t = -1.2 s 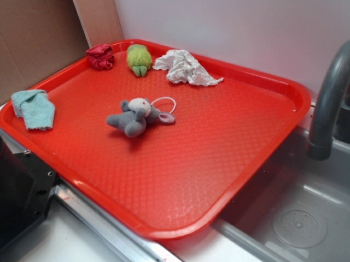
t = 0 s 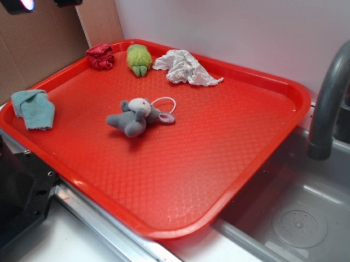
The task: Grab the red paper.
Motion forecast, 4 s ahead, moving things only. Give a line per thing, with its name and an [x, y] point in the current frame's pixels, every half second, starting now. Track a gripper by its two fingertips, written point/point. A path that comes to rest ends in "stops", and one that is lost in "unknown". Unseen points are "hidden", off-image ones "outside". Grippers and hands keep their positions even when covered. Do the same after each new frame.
robot's right gripper: [34, 6]/[73, 0] [40, 9]/[77, 1] [43, 17]/[80, 10] [68, 54]/[102, 53] [81, 55]/[114, 54] [82, 51]/[115, 51] [87, 52]/[118, 52] [94, 56]/[120, 57] [95, 57]/[120, 58]

